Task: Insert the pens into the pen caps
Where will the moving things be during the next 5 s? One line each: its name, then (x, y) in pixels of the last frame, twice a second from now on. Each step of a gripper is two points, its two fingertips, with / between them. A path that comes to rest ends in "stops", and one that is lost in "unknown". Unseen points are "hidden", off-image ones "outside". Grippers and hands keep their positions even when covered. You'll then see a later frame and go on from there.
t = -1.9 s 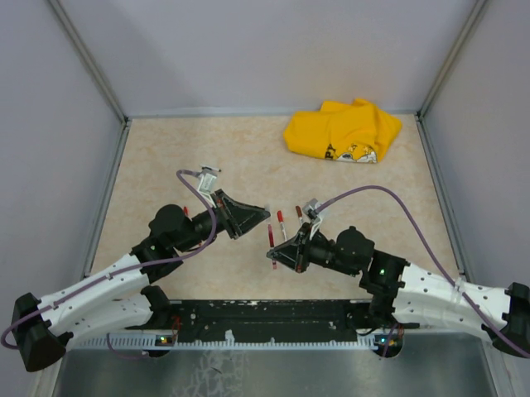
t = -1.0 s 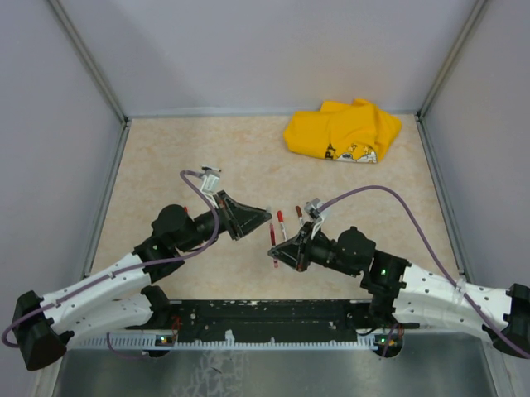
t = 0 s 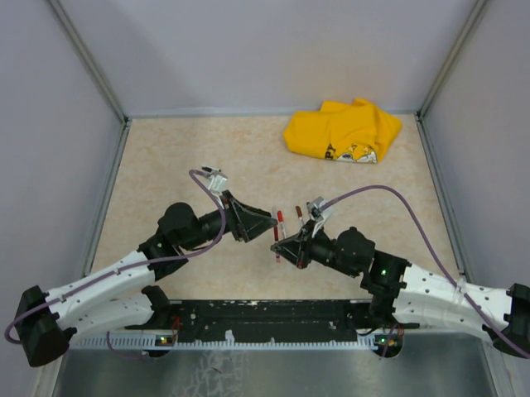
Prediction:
thin red pen: (277, 241) (272, 247) (273, 243) (274, 236) (272, 224) (270, 214) (267, 206) (268, 217) (270, 235) (270, 247) (271, 253)
clear pen cap: (274, 214) (269, 223) (269, 220) (269, 213) (266, 204) (264, 195) (261, 187) (264, 198) (268, 214) (270, 226) (270, 232)
robot's left gripper: (271, 215)/(277, 221) (271, 215)/(275, 218) (272, 216)/(273, 216) (273, 207)/(274, 208) (270, 196)/(271, 197) (268, 189)/(269, 190) (267, 181)/(268, 182) (267, 189)/(268, 190) (275, 210)/(276, 211) (277, 220)/(277, 221) (274, 220)/(278, 225)
robot's right gripper: (273, 245)/(274, 244) (269, 253)/(270, 253) (270, 251)/(270, 250) (272, 239)/(273, 239) (269, 225)/(269, 224) (268, 217)/(269, 217) (266, 208)/(266, 208) (265, 218)/(266, 217) (268, 243)/(268, 242) (265, 255)/(266, 254) (268, 261)/(268, 260)

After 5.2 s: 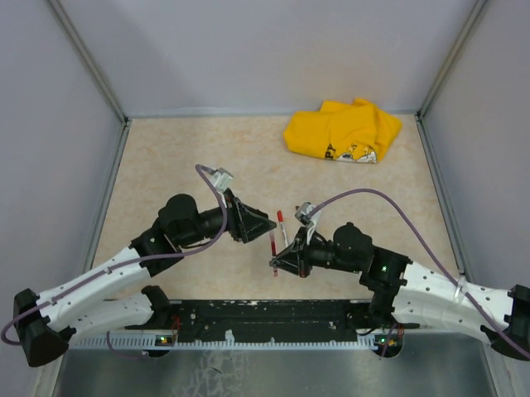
thin red pen: (273, 253) (290, 256) (275, 240) (268, 237) (273, 233) stops
clear pen cap: (272, 232) (288, 237) (273, 222) hidden hidden hidden hidden (267, 218) stops
white marker with red tip: hidden (197, 230) (197, 230) (197, 230) (197, 230) (197, 230) (197, 230) (197, 230) (197, 230) (196, 231) (215, 233)
robot's left gripper: (267, 215)/(275, 222) (230, 204)/(250, 206) (200, 211)/(223, 207) (187, 217)/(211, 213) (189, 218)/(213, 215) (190, 219)/(214, 216) (182, 230)/(206, 222) (186, 235)/(203, 230) (190, 231)/(201, 227) (194, 227)/(196, 227) (202, 224)/(203, 224)
robot's right gripper: (271, 261)/(272, 260) (288, 260)/(289, 260) (275, 246)/(276, 245) (269, 243)/(270, 242) (274, 238)/(276, 237) (271, 239)/(277, 237) (266, 231)/(273, 228) (290, 257)/(295, 254) (292, 260)/(296, 259) (292, 260)/(296, 258) (292, 254)/(295, 253)

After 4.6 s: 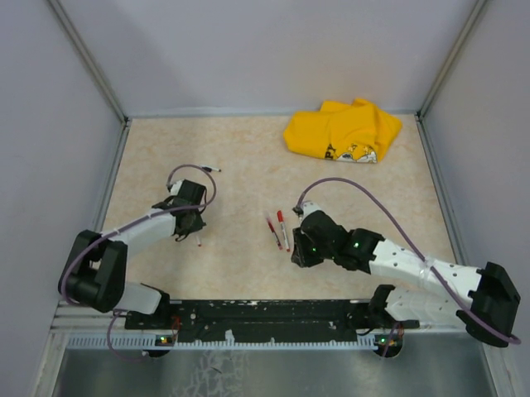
white marker with red tip: (196, 231) (222, 234) (248, 236) (256, 234) (256, 234) (257, 234) (267, 237) (276, 239) (281, 242) stops
robot's left gripper: (195, 228)/(196, 227) (209, 222)/(209, 222) (248, 226)/(248, 226) (258, 224)/(258, 224) (257, 224)/(257, 224) (255, 223)/(255, 223) (229, 220)/(243, 216) (189, 197)/(205, 192) (178, 209)/(192, 204) (176, 210)/(189, 207) (181, 214)/(189, 212)
robot's right gripper: (292, 259)/(295, 258) (288, 252)/(291, 251) (256, 246)/(262, 244) (251, 242)/(256, 241) (252, 241)/(257, 241) (251, 240)/(252, 240) (263, 243)/(264, 243) (275, 247)/(276, 247) (279, 250)/(280, 250) stops

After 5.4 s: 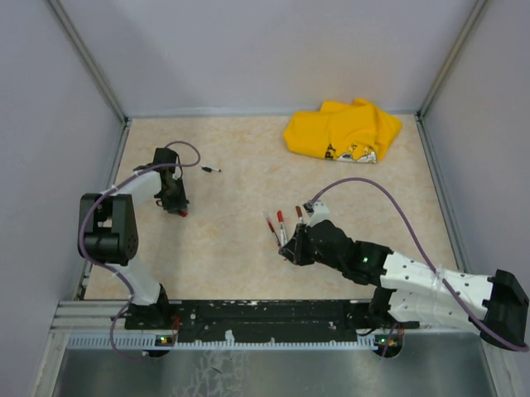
white marker with red tip: (283, 244) (300, 237) (319, 231) (328, 229) (330, 230) (330, 231) (329, 232) stops
red marker cap: (182, 213) hidden hidden hidden hidden hidden hidden hidden (254, 260) stops
robot's left gripper: (183, 213)/(186, 212) (219, 217)/(220, 218) (254, 251)/(256, 252) (258, 265)/(260, 270) (255, 260)/(259, 270) (249, 258)/(254, 268) (248, 259)/(252, 271) (245, 255)/(250, 266) (241, 245)/(247, 256) (248, 240)/(254, 250) (251, 239)/(261, 246)
robot's right gripper: (281, 250)/(283, 250) (296, 244)/(297, 244) (317, 235)/(318, 236) (324, 234)/(325, 235) (324, 235)/(325, 236) (323, 236)/(325, 236) (323, 237)/(324, 237) stops

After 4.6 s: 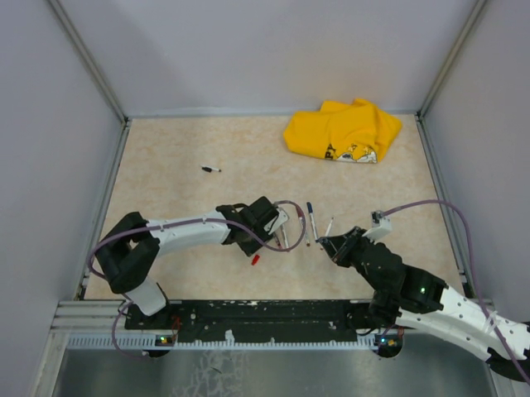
white marker with red tip: (327, 233) (325, 234) (322, 235) (320, 235) (319, 235) (318, 236) (298, 237) (272, 240) (250, 241) stops
red marker cap: (255, 260) (255, 260) (255, 260) hidden hidden hidden hidden hidden (247, 219) stops
robot's left gripper: (246, 239)/(253, 249) (253, 241)/(263, 248) (253, 252)/(262, 258) (252, 257)/(259, 262) (256, 257)/(259, 259) (261, 243)/(262, 244) (247, 219)/(249, 220) (244, 213)/(245, 213) stops
robot's right gripper: (321, 239)/(323, 239) (320, 239)/(321, 240) (317, 241)/(318, 241) (316, 241)/(317, 241) (316, 241)/(317, 241) (316, 242)/(317, 242) (284, 245)/(285, 245) (247, 257)/(248, 256) (248, 250)/(250, 249) stops

